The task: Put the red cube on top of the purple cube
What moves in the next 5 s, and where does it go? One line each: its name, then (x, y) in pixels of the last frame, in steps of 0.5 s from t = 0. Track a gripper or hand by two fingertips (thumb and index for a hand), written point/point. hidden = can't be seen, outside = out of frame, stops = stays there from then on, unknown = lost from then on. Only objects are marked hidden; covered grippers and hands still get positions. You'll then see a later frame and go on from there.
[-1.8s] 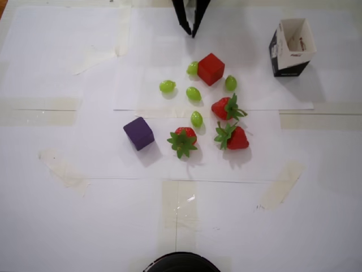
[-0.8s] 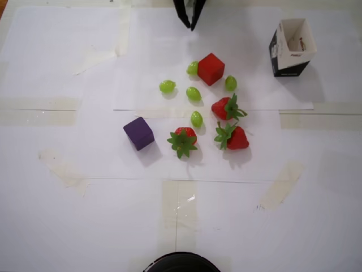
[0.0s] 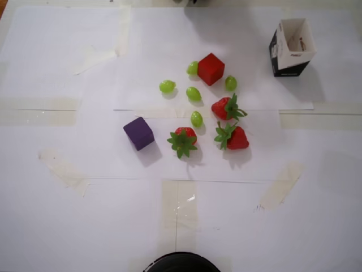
red cube: (211, 69) (211, 69) (211, 69) (211, 69) (211, 69) (211, 69) (211, 69) (213, 70) (217, 66) (214, 66) (210, 51)
black robot gripper: (192, 0)/(195, 3) (199, 7)/(202, 8) (206, 14)/(209, 14) (207, 27)/(214, 24) (200, 49)/(216, 40) (194, 68)/(218, 54) (198, 77)/(222, 61) (201, 80)/(223, 64) (205, 78)/(224, 62) (201, 77)/(221, 62) (196, 62)/(218, 45)

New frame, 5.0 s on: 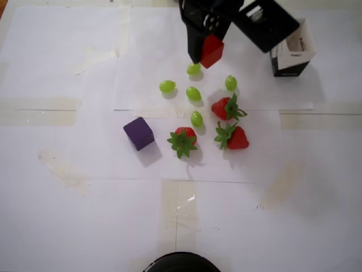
red cube: (210, 51) (196, 30) (161, 34) (149, 70) (135, 87) (140, 101) (144, 113) (140, 117) (136, 121) (137, 124) (135, 125)
black robot gripper: (196, 62)/(218, 45) (180, 44)/(206, 24) (144, 50)/(174, 28) (134, 83)/(163, 64) (119, 100)/(148, 82) (126, 113)/(153, 95) (131, 124)/(156, 106) (127, 128)/(152, 110) (122, 132)/(148, 113) (123, 135)/(149, 117) (108, 144)/(152, 122)

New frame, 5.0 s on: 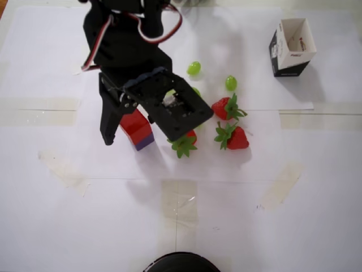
red cube: (135, 125) (135, 125) (135, 125) (135, 125) (135, 125) (135, 125) (135, 125) (135, 125) (136, 118) (140, 86) (145, 54)
purple cube: (139, 134) (139, 134) (139, 134) (139, 134) (139, 134) (139, 134) (139, 134) (139, 134) (143, 131) (160, 116) (177, 101)
black robot gripper: (108, 144)/(152, 122) (101, 140)/(154, 121) (97, 134)/(157, 114) (99, 117)/(163, 98) (127, 55)/(176, 44) outside outside (191, 27)/(195, 29) (196, 34)/(199, 36) (197, 35)/(201, 38) (199, 36)/(202, 39)

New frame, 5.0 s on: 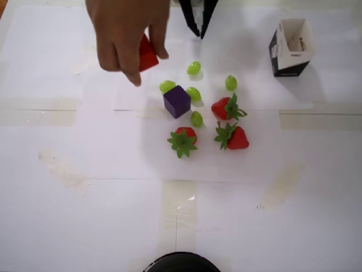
red cube: (145, 54) (155, 60) (157, 61) (157, 61) (157, 61) (157, 61) (157, 61) (157, 61) (157, 61) (158, 61) (161, 60)
purple cube: (177, 101) (177, 100) hidden (228, 58) stops
green grape: (193, 94) (192, 95) (197, 90) (208, 81) (206, 83) stops
green grape: (231, 83) (231, 83) (231, 83) (227, 86) (234, 88) (245, 85) (257, 81) (269, 77) stops
black robot gripper: (199, 36)/(202, 39) (199, 37)/(202, 40) (199, 38)/(202, 41) (198, 36)/(202, 39) (174, 9)/(178, 13) (160, 17)/(172, 17) (150, 36)/(172, 30) (141, 55)/(171, 43) (142, 66)/(170, 54) (146, 70)/(171, 57) (150, 71)/(173, 58)
human hand: (164, 57)/(137, 84) (181, 85)/(163, 107) (211, 52)/(210, 78) outside outside outside outside outside outside outside outside

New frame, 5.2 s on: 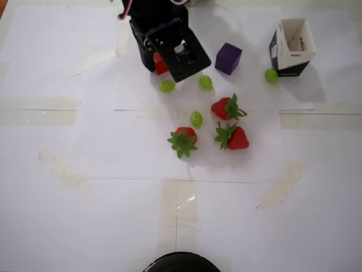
red cube: (162, 60) (163, 31) (207, 25) (230, 34) (236, 42) (232, 44) stops
black robot gripper: (152, 71)/(174, 58) (153, 43)/(175, 27) (197, 38)/(215, 19) (223, 49)/(237, 28) (229, 57)/(242, 36) (226, 59)/(240, 38) (225, 61)/(241, 39) (211, 67)/(242, 35) (204, 60)/(241, 28) outside (203, 9)/(213, 9)

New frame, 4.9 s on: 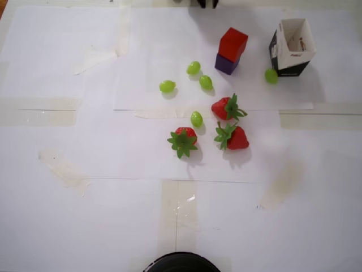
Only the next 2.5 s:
black robot gripper: (204, 7)/(214, 7) (199, 17)/(207, 18) (193, 27)/(199, 29) (188, 36)/(192, 39) stops

